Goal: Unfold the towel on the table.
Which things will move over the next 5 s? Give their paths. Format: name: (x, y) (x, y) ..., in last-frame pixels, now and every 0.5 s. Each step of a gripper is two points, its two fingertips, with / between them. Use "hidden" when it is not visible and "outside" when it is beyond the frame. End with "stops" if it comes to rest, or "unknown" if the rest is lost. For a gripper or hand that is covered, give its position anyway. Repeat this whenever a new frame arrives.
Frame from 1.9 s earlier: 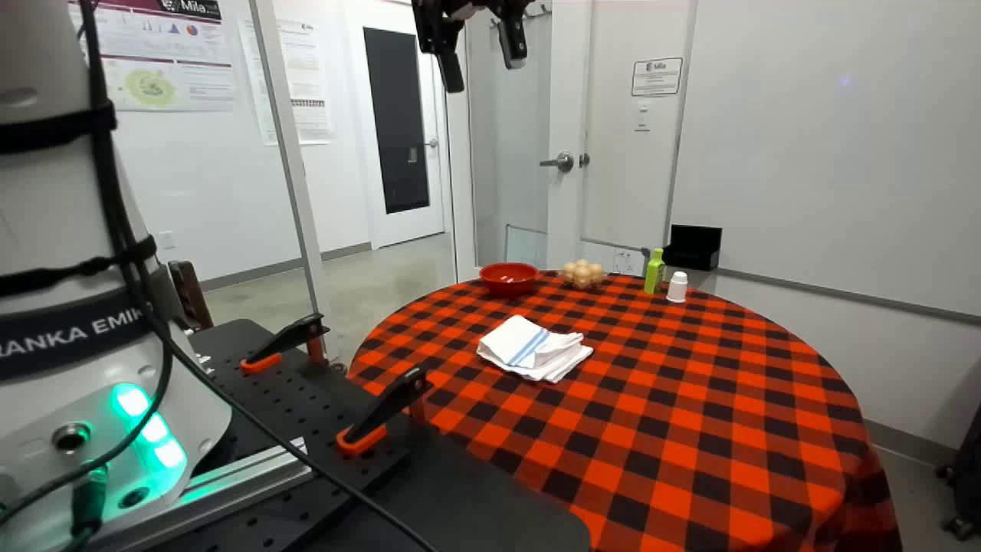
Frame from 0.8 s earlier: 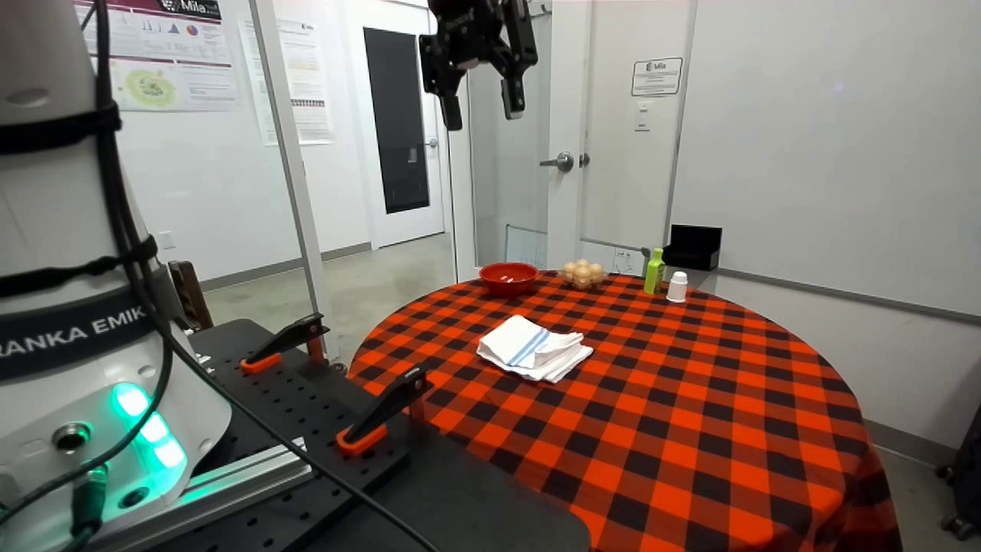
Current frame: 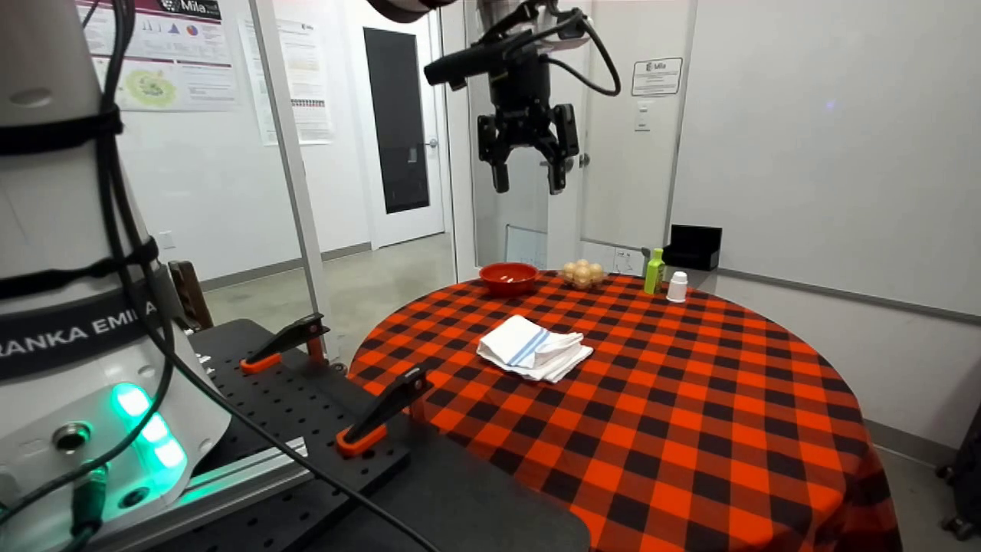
white towel with blue stripes: (533, 350) (533, 350) (533, 350) (533, 350) (533, 350) (533, 350) (533, 350) (533, 350) (533, 350) (536, 348) (553, 342)
gripper: (558, 194)/(508, 193) (587, 238)/(539, 234) (604, 271)/(558, 264) (595, 303)/(551, 293) (577, 334)/(534, 322) (569, 343)/(527, 331) (571, 355)/(528, 342) (568, 365)/(538, 356) (563, 362)/(558, 361) (575, 354)/(574, 353) (634, 294)/(633, 295)

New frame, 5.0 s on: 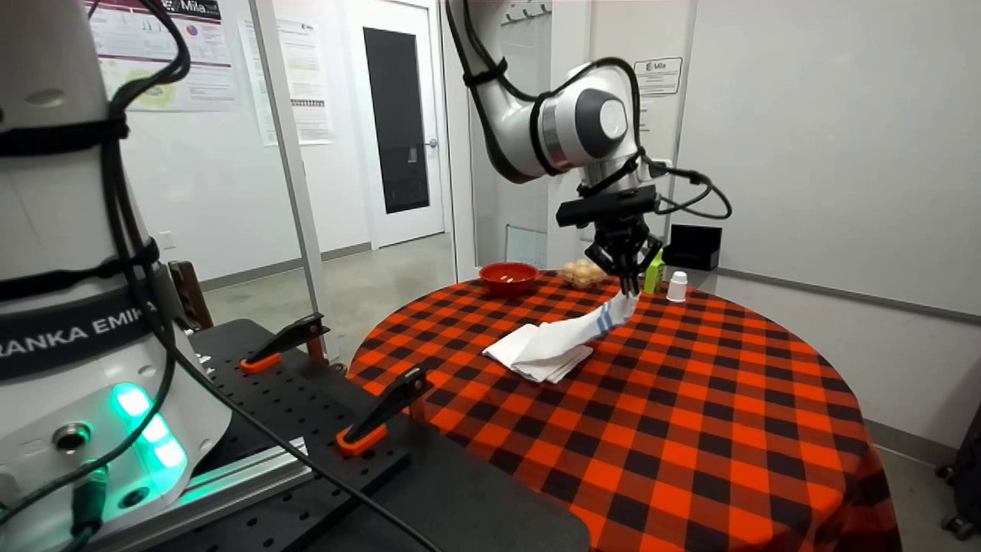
white towel with blue stripes: (553, 342) (585, 309) (671, 244) (783, 218) (905, 241) (863, 234) (776, 221) (738, 214) (707, 209) (687, 206) (827, 229)
gripper: (634, 294)/(633, 295) (682, 192)/(681, 192) (750, 54)/(748, 55) outside outside outside outside outside outside outside outside

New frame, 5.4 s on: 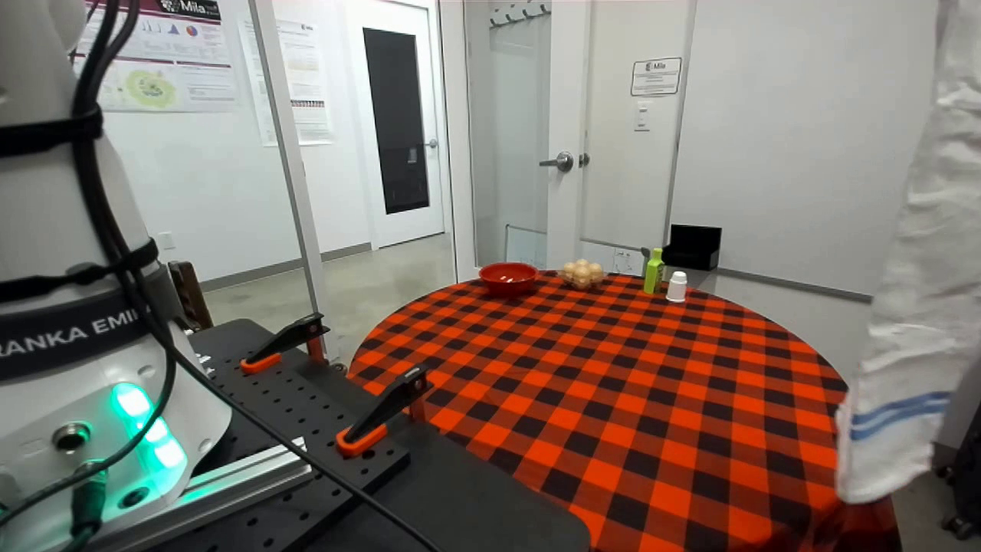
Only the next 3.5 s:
white towel with blue stripes: (938, 248) (939, 294) (745, 294) (704, 328) (664, 362) (631, 391) (627, 397) (623, 403)
gripper: outside outside (736, 46)/(734, 46) (597, 135)/(596, 135) (541, 173)/(539, 172) (496, 204)/(495, 204) (465, 222)/(458, 220) (458, 214)/(427, 206)

